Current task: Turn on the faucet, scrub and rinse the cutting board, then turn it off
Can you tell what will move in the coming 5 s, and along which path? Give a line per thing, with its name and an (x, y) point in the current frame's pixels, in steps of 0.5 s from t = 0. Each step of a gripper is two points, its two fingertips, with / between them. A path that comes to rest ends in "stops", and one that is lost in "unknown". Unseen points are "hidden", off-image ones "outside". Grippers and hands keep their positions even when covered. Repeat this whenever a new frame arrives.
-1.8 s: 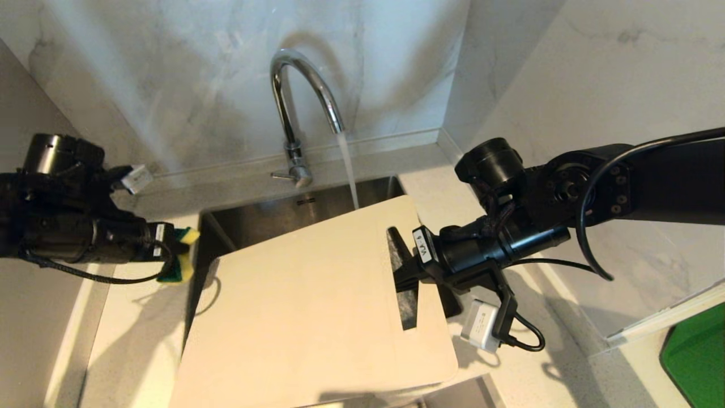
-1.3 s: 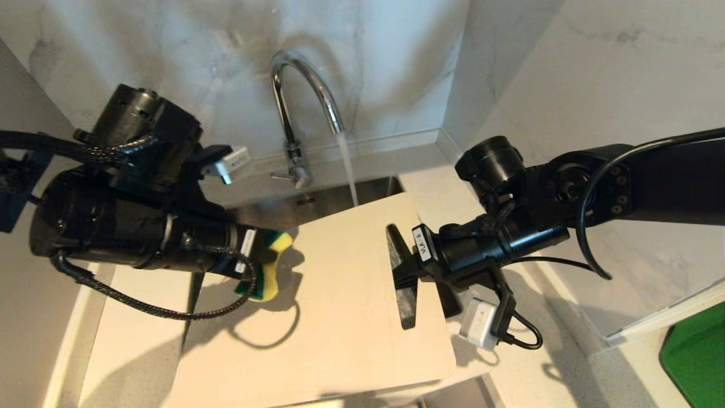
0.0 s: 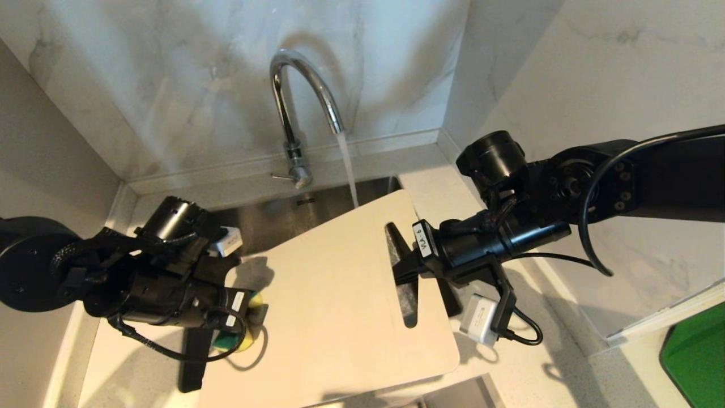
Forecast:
cream cutting board: (333, 314) (332, 314) (314, 312) (315, 310) (315, 306) (322, 301) (330, 296) (331, 294) (324, 294) (317, 295) (322, 300)
yellow and green sponge: (238, 322) (204, 337) (175, 301) (206, 280) (269, 334) (247, 348) (225, 363) (200, 357) (171, 328) (143, 299) (199, 273)
robot's left gripper: (241, 315)/(242, 315) (206, 333)/(208, 333) (174, 294)/(175, 294) (214, 267)/(215, 267) (281, 331)/(282, 332) (283, 340)/(285, 341) (243, 352)/(244, 352) (200, 374)/(201, 374) (170, 366)/(171, 366) (139, 308)/(141, 307) (205, 245)/(206, 245)
robot's right gripper: (387, 281)/(384, 279) (388, 280)/(385, 278) (388, 279)/(384, 277) (388, 279)/(384, 277) (390, 274)/(386, 272) (389, 266)/(386, 264) stops

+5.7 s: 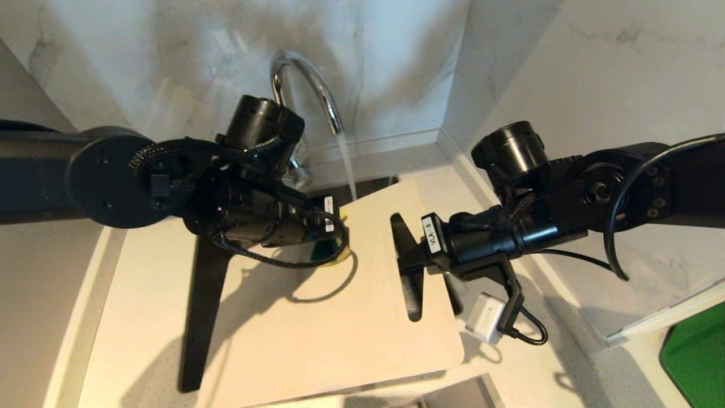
cream cutting board: (335, 311) (345, 304) (349, 298) (333, 294) (314, 294) (314, 294) (314, 294) (324, 298) (345, 309) (380, 286) (422, 267)
yellow and green sponge: (331, 240) (293, 272) (249, 300) (195, 314) (159, 321) (147, 332) (135, 343) (130, 345) (133, 337) (137, 328) (141, 324)
robot's left gripper: (328, 232)/(329, 232) (295, 264)/(296, 264) (252, 298)/(253, 297) (192, 303)/(194, 302) (157, 317)/(158, 317) (132, 313)/(133, 313) (127, 331)/(129, 331) (135, 345)/(136, 345) (137, 335)/(139, 335) (142, 324)/(143, 324) (147, 321)/(148, 321)
robot's right gripper: (390, 271)/(387, 269) (389, 269)/(386, 267) (387, 257)/(384, 255) (387, 254)/(384, 252) (388, 253)/(385, 252) (388, 254)/(385, 252) (388, 253)/(385, 251) (392, 259)/(389, 257) (422, 268)/(419, 266) (449, 268)/(446, 265) (488, 270)/(485, 265)

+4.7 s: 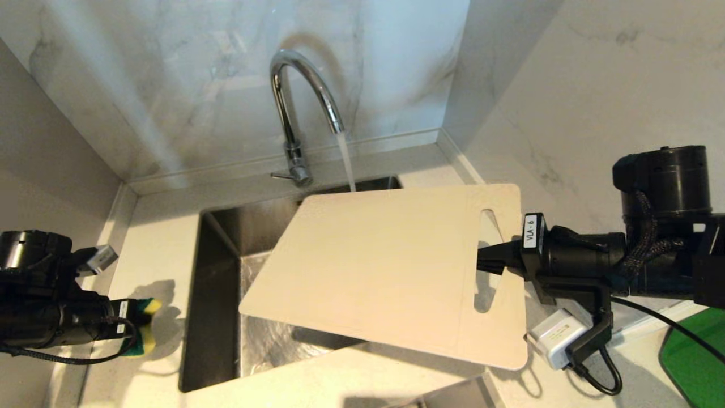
cream cutting board: (400, 269) (433, 266) (454, 247) (460, 248) (435, 290) (388, 328) (362, 349) (359, 349) (361, 342) stops
yellow and green sponge: (139, 326) (143, 323) (144, 324) (148, 322) (155, 312) (180, 274) (229, 244) (289, 236) (290, 246) (267, 246) (268, 248)
robot's left gripper: (144, 323)/(145, 322) (147, 320)/(148, 320) (148, 321)/(149, 321) (149, 323)/(150, 322) (160, 309)/(161, 309) (181, 275)/(182, 275) (222, 225)/(224, 224) (299, 233)/(301, 233) (295, 259)/(296, 259) (255, 255)/(256, 255) (246, 213)/(247, 213)
robot's right gripper: (469, 263)/(467, 259) (494, 270)/(492, 266) (504, 256)/(503, 251) (520, 259)/(519, 255) (498, 302)/(497, 298) (455, 311)/(452, 308) (436, 332)/(432, 331) (433, 325)/(430, 324) (435, 319)/(432, 318) stops

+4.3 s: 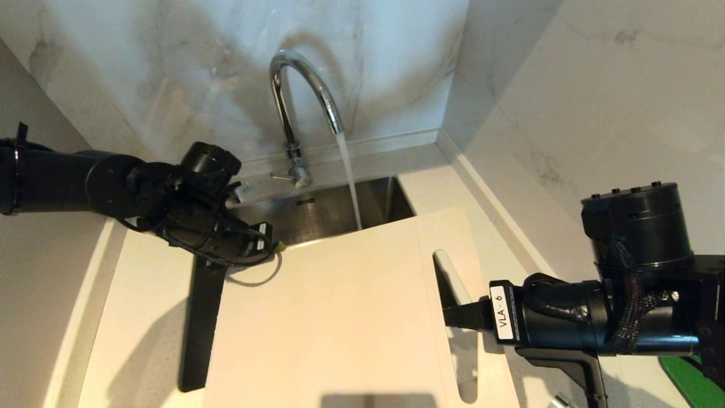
cream cutting board: (360, 338) (360, 337) (359, 337) (367, 336) (377, 334) (366, 331) (362, 329) (368, 329) (377, 328) stops
yellow and green sponge: (266, 245) (268, 247) (269, 249) (277, 263) (262, 278) (218, 258) (215, 226) (275, 279) (288, 310) (248, 317) (229, 296)
robot's left gripper: (270, 263)/(271, 263) (242, 222)/(243, 222) (259, 221)/(260, 220) (286, 261)/(287, 261) (260, 278)/(262, 278) (218, 259)/(219, 258) (210, 210)/(211, 210) (291, 272)/(293, 272) (295, 309)/(297, 309) (246, 313)/(248, 313) (204, 292)/(205, 292)
robot's right gripper: (436, 316)/(432, 315) (436, 317)/(433, 316) (436, 317)/(433, 316) (438, 315)/(434, 314) (439, 313)/(436, 312) (439, 312)/(436, 311) (440, 311)/(437, 310) (442, 308)/(439, 307) (445, 307)/(442, 305) (448, 303)/(445, 301) (449, 302)/(446, 300)

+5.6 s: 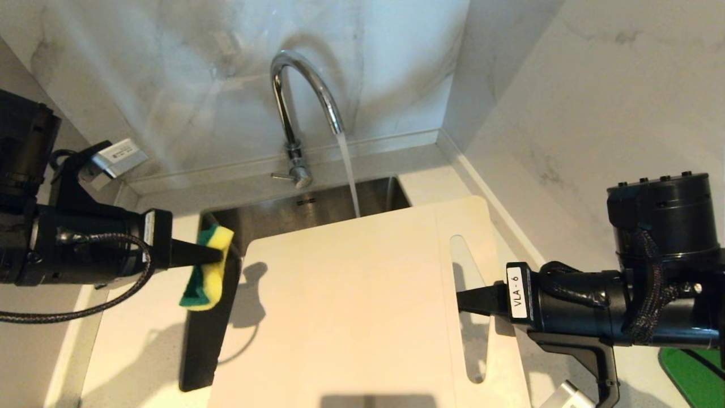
cream cutting board: (369, 323) (370, 322) (385, 315) (378, 310) (376, 330) (400, 368) (448, 353) (491, 342) (523, 332) (532, 338) (535, 342)
yellow and green sponge: (207, 267) (283, 327) (265, 348) (220, 351) (177, 320) (162, 299) (169, 291) (179, 286) (187, 291) stops
robot's left gripper: (214, 262)/(215, 262) (286, 322)/(288, 322) (264, 336)/(265, 336) (217, 350)/(218, 350) (172, 308)/(173, 307) (166, 294)/(167, 293) (172, 287)/(173, 286) (181, 280)/(182, 280) (189, 287)/(190, 287) stops
robot's right gripper: (448, 302)/(445, 300) (449, 302)/(446, 301) (449, 296)/(446, 294) (448, 290)/(445, 288) (452, 300)/(449, 298) (487, 346)/(484, 343) (531, 367)/(529, 362) (571, 367)/(569, 361) (614, 371)/(611, 363) outside outside

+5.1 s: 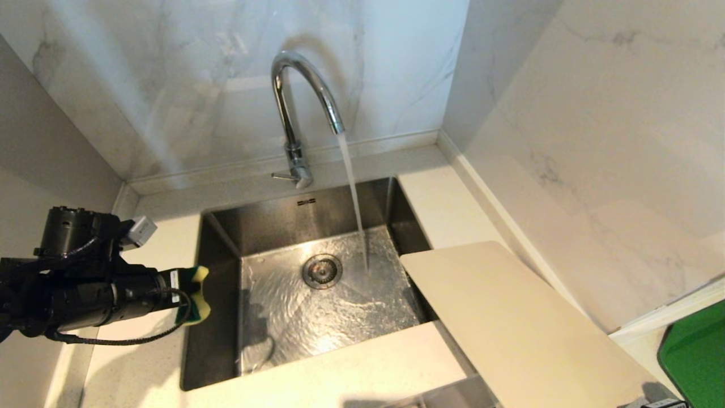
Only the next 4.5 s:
cream cutting board: (535, 342) (519, 324) (508, 310) (499, 303) (491, 300) (484, 296) (482, 296) (475, 286) (469, 277) (471, 291)
robot's right gripper: outside outside outside/(565, 407) outside/(550, 400) outside/(539, 407) outside/(532, 400) outside/(528, 400) (518, 398)/(515, 385) (502, 390)/(501, 377) outside/(503, 394)

